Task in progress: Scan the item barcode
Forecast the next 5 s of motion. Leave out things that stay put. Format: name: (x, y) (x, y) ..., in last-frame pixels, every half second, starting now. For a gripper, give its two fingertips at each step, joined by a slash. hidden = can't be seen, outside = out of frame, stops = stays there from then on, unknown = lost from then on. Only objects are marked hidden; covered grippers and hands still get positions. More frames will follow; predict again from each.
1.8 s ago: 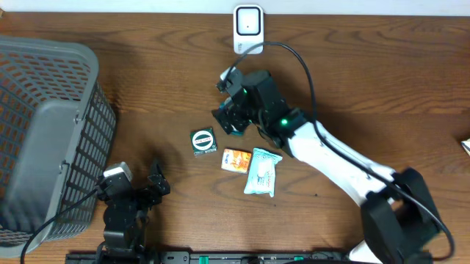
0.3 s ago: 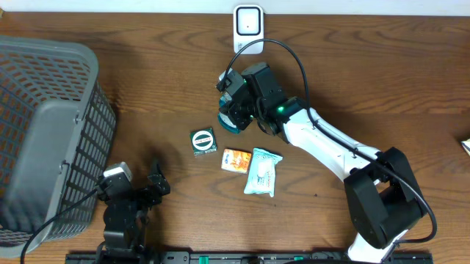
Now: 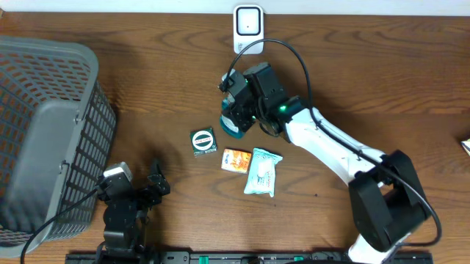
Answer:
blue mouthwash bottle: (233, 118) (246, 132) (237, 161) hidden hidden hidden (267, 13) (321, 22) (389, 50) hidden (464, 121)
robot's right gripper: (226, 113)/(232, 107) (241, 126)/(247, 120) (234, 152)/(237, 146) (239, 122)/(246, 115) (253, 87)/(262, 83) (252, 17)/(261, 13) (251, 4)/outside (286, 4)/outside (386, 41)/(393, 37) (446, 90)/(463, 91) (417, 64)/(453, 76)

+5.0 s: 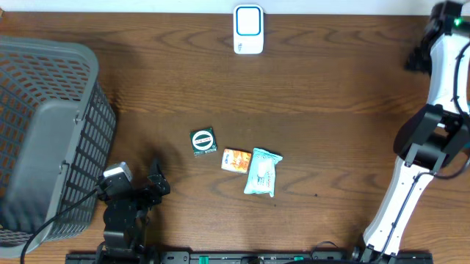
small orange pack: (236, 161) (236, 161) (236, 161) hidden hidden hidden (261, 132) (261, 132) (261, 132) (245, 127) (243, 125)
robot's right gripper: (417, 64)/(453, 76) (320, 48)/(364, 57) (237, 137)/(274, 126) (206, 170)/(234, 148) (215, 175)/(235, 158) (229, 161)/(229, 161) (251, 122)/(262, 126) (274, 123)/(275, 124) (273, 141)/(273, 141) (233, 136)/(239, 137) (237, 108)/(257, 105)

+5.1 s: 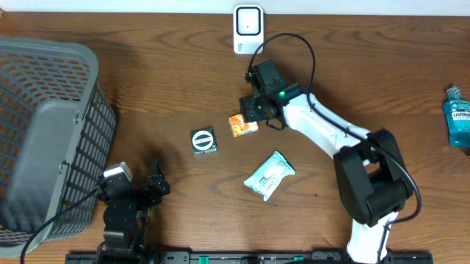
small orange pack: (243, 125) (242, 125) (242, 125) (258, 146) (278, 173) (297, 188) (303, 153) (282, 84) (256, 42) (245, 4) (254, 6)
robot's right gripper: (242, 110)/(260, 107) (241, 111)/(254, 107) (245, 121)/(246, 120) (256, 127)/(256, 127) (280, 140)/(280, 140) (305, 196)/(305, 196) (317, 145)/(317, 145) (292, 82)/(292, 82) (260, 36)/(260, 36) (253, 5)/(253, 5) (265, 4)/(265, 4)

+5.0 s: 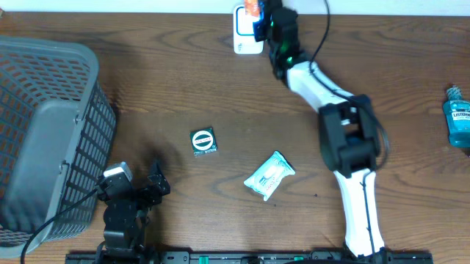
small orange pack: (254, 6) hidden hidden (427, 126) stops
robot's right gripper: (265, 4)/(265, 4) (377, 49)/(377, 49) (432, 120)/(432, 120) (423, 101)/(447, 128) (309, 98)/(336, 118) (246, 144)/(264, 147) (241, 176)/(243, 176) (262, 190)/(278, 187) (262, 186)/(285, 171) (265, 188)/(282, 174) (284, 175)/(285, 174)

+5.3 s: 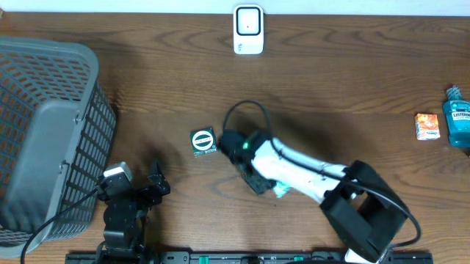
light teal wipes packet: (272, 178) (250, 187) hidden hidden hidden hidden hidden (307, 46) (379, 73) hidden (408, 121)
robot's right gripper: (270, 179)/(270, 179) (244, 192)/(244, 192) (232, 198)/(232, 198) (225, 174)/(225, 174) (240, 101)/(240, 101) (258, 49)/(258, 49) (260, 30)/(260, 29) (294, 41)/(294, 41) (382, 101)/(382, 101) (395, 109)/(422, 119) (364, 96)/(383, 115)

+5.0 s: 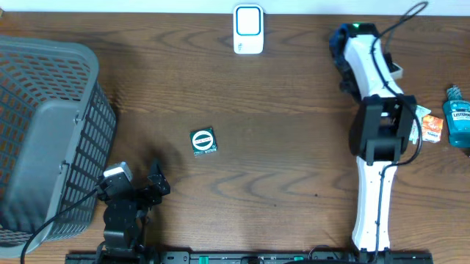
dark green box with white circle: (203, 141) (203, 141) (203, 141) (203, 141) (203, 141) hidden hidden (210, 140) (234, 140) (233, 132) hidden
robot's right gripper: (364, 96)/(383, 115) (252, 69)/(287, 71) (184, 121)/(215, 108) (191, 146)/(220, 132) (194, 147)/(221, 134) (200, 153)/(222, 132) (195, 150)/(215, 130) (200, 145)/(212, 134) (225, 143)/(241, 137) (225, 136)/(242, 134) (233, 64)/(250, 63)

